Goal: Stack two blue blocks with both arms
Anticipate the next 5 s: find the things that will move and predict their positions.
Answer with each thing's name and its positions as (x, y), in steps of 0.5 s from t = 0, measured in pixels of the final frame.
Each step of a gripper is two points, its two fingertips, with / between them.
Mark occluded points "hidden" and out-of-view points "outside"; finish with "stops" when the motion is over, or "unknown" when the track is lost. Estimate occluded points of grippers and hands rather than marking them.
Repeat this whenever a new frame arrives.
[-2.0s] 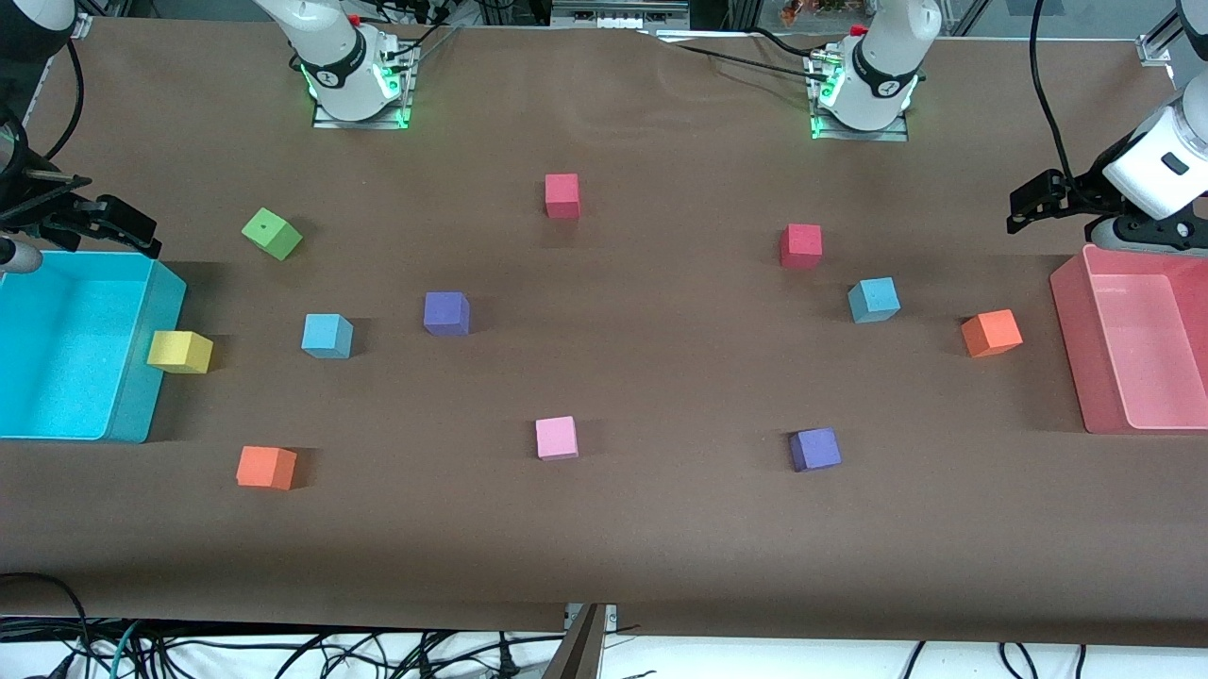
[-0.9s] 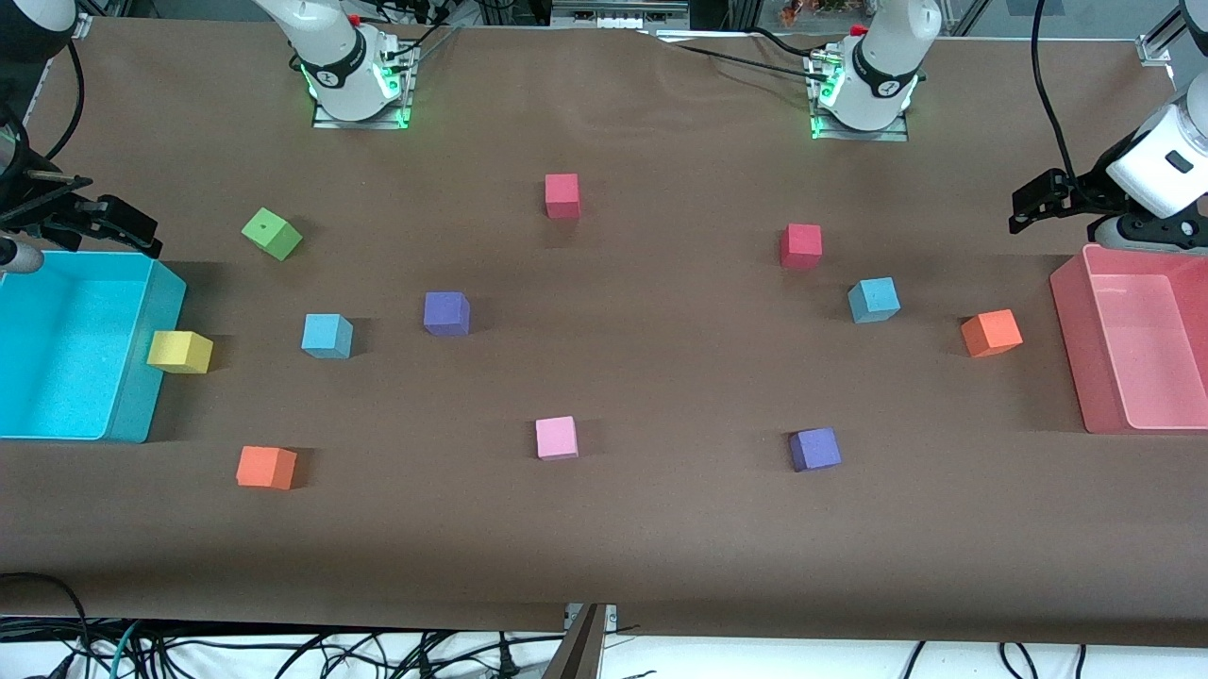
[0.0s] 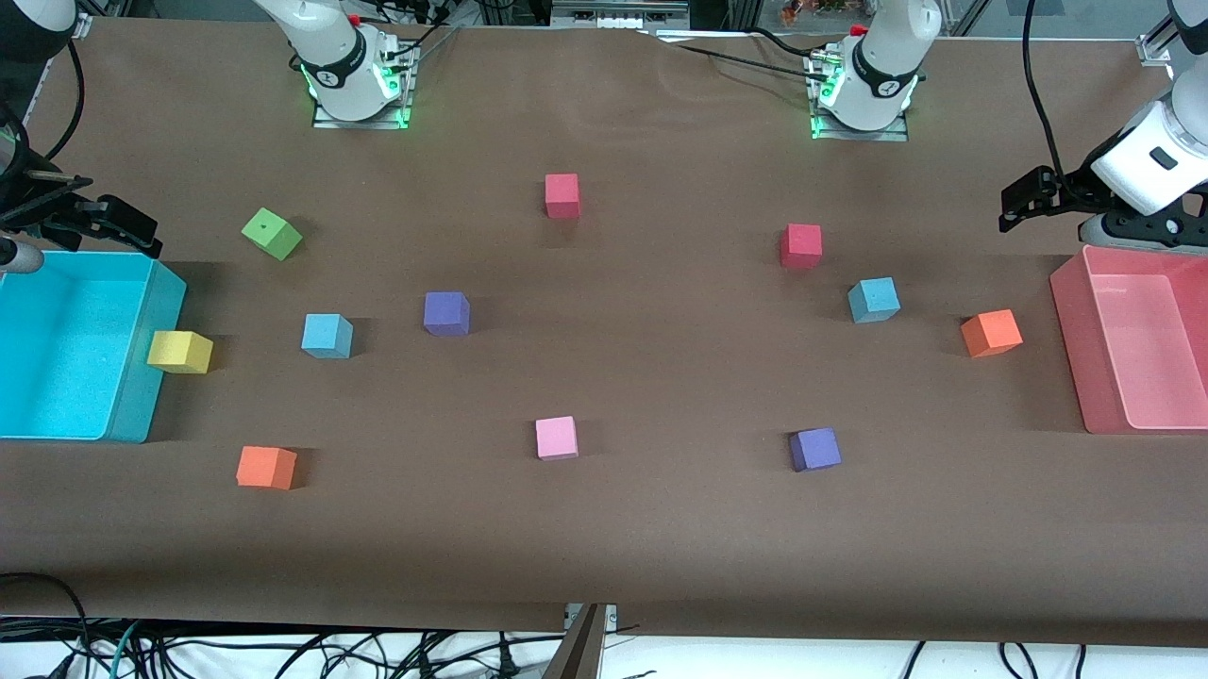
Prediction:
robot's right gripper: (81, 245)/(155, 252) (81, 245)/(155, 252) (82, 245)/(155, 252) (82, 244)/(156, 251) (86, 242)/(159, 249) (140, 275)/(210, 277) (224, 332)/(285, 331) (257, 355)/(313, 354) (281, 343)/(331, 349) (292, 334)/(341, 339) (297, 334)/(345, 338)

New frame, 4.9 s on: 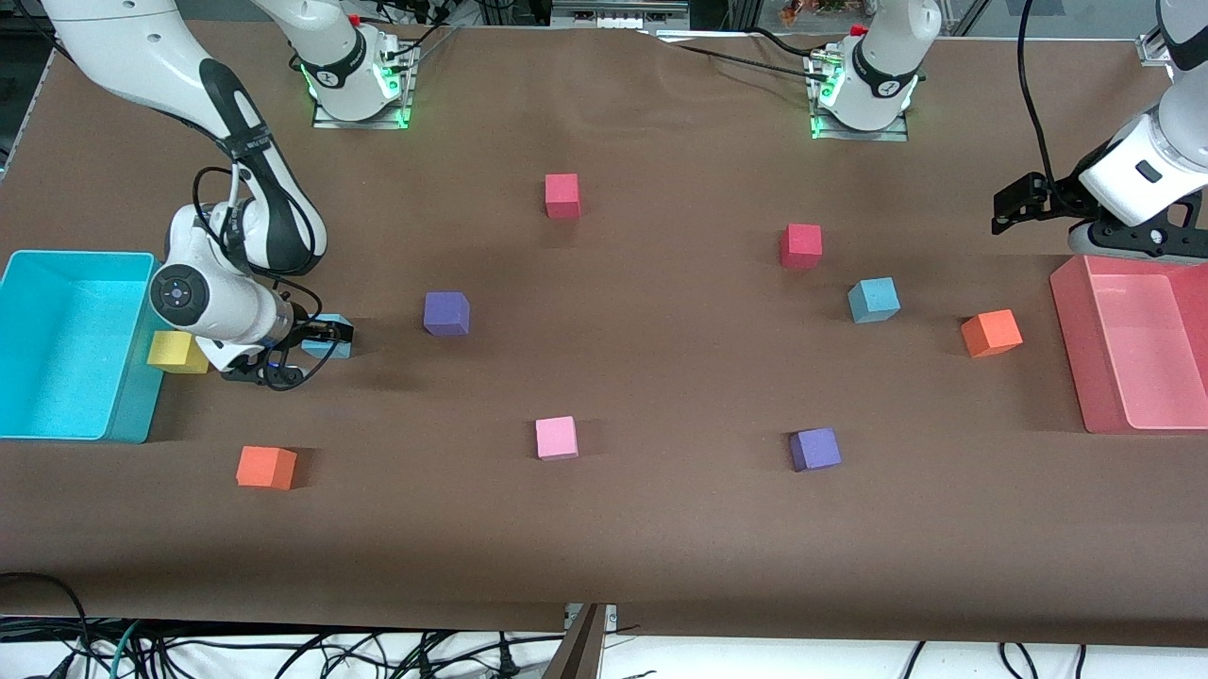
light blue block: (327, 336) (326, 336) (323, 343) (357, 336) (434, 323) (554, 305) (625, 291) (641, 287) stops
robot's left gripper: (997, 227)/(1067, 235) (996, 227)/(1066, 235) (988, 230)/(1057, 231) (986, 230)/(1055, 231) (982, 231)/(1050, 231) (980, 235)/(1048, 235) (975, 245)/(1042, 246) (971, 260)/(1037, 261) (960, 265)/(1023, 266) (939, 293)/(998, 293) (911, 303)/(966, 304)
robot's right gripper: (295, 334)/(343, 338) (308, 336)/(342, 338) (307, 344)/(336, 346) (313, 344)/(345, 345) (412, 314)/(446, 317) (541, 293)/(573, 297) (604, 286)/(634, 287) (623, 283)/(652, 283) (623, 289)/(660, 290) (619, 294)/(667, 296) (606, 293)/(659, 291)

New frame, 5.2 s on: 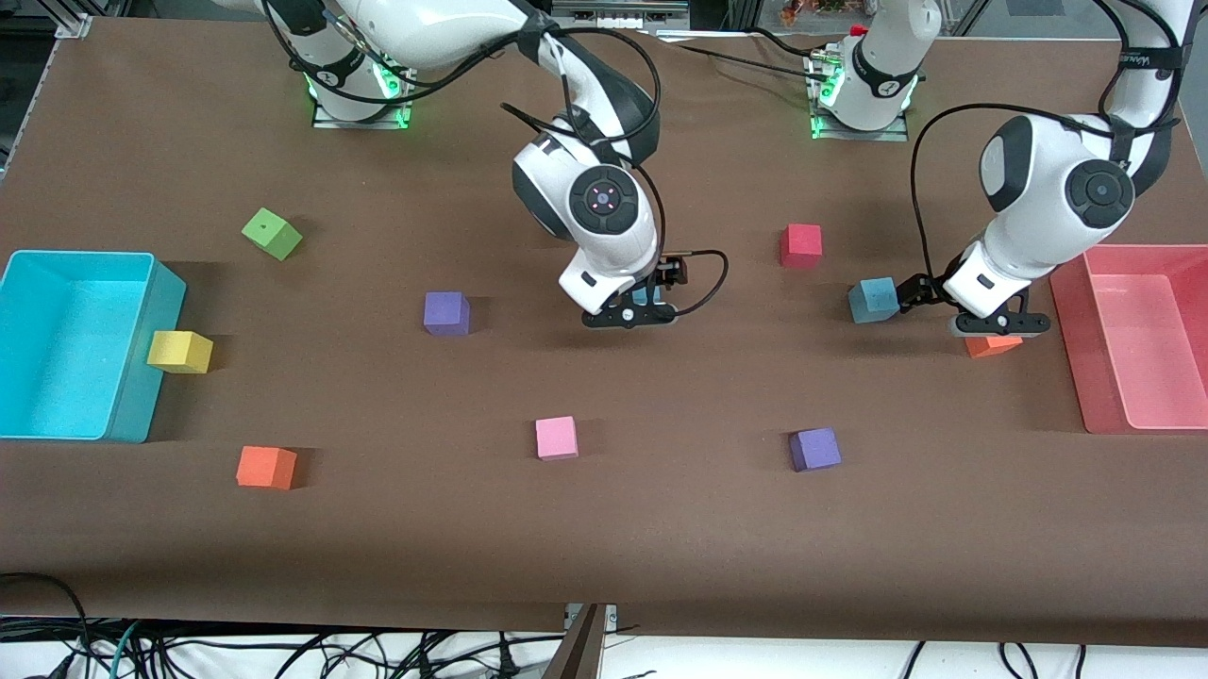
light blue block: (874, 300) (874, 300) (874, 300) (874, 300) (869, 297) (853, 289) (838, 281) (806, 274) (732, 269) (658, 263) hidden
robot's left gripper: (903, 307)/(956, 307) (894, 306)/(946, 307) (868, 305)/(915, 302) (860, 303)/(908, 301) (854, 302)/(900, 300) (859, 301)/(886, 300) (873, 296)/(902, 297) (767, 254)/(799, 254) (684, 255)/(714, 254) (634, 257)/(663, 255) (633, 268)/(661, 266)
robot's right gripper: (609, 289)/(664, 285) (586, 318)/(639, 293) (583, 329)/(621, 288) (577, 321)/(603, 277) (584, 297)/(603, 252) (596, 299)/(612, 255) stops

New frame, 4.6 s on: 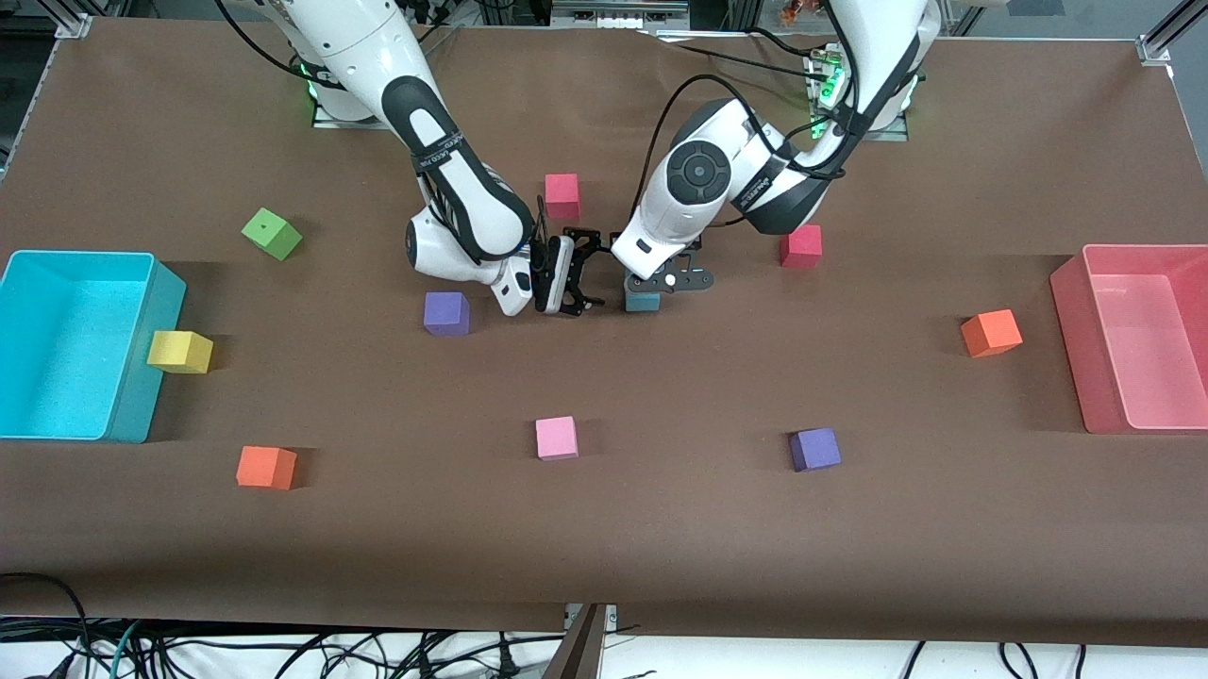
robot's left gripper: (632, 256)/(660, 254) (633, 269)/(661, 267) (628, 267)/(655, 265) (627, 273)/(666, 269) (633, 285)/(683, 278) (716, 270)/(773, 262) (911, 239)/(977, 240) (970, 243)/(1041, 244) (979, 252)/(1050, 252) stops
robot's right gripper: (602, 299)/(613, 253) (602, 299)/(613, 254) (602, 299)/(613, 254) (601, 300)/(613, 254) (601, 301)/(612, 255) (587, 302)/(597, 254) (529, 292)/(532, 239) (432, 272)/(441, 216) (354, 260)/(392, 217) (286, 292)/(340, 262) (147, 271)/(212, 250)

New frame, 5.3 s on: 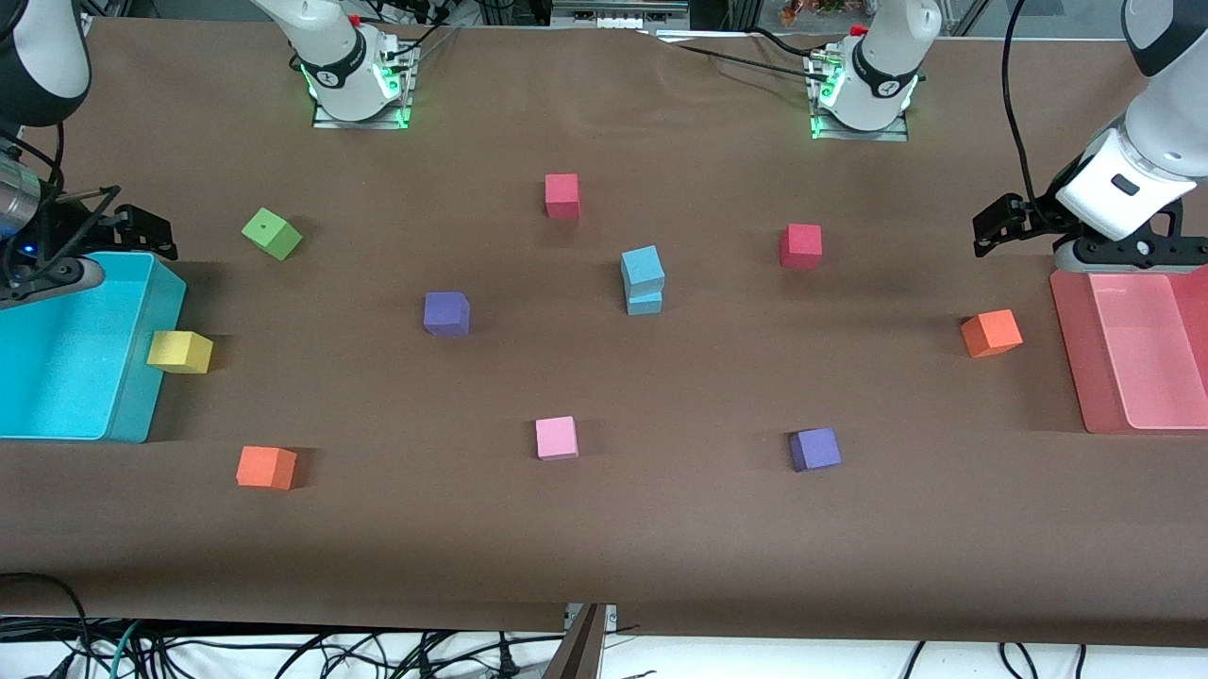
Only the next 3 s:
robot's right gripper: (102, 270)/(172, 254) (89, 209)/(161, 219) (51, 191)/(127, 198) (39, 214)/(118, 220) (45, 229)/(124, 234) stops

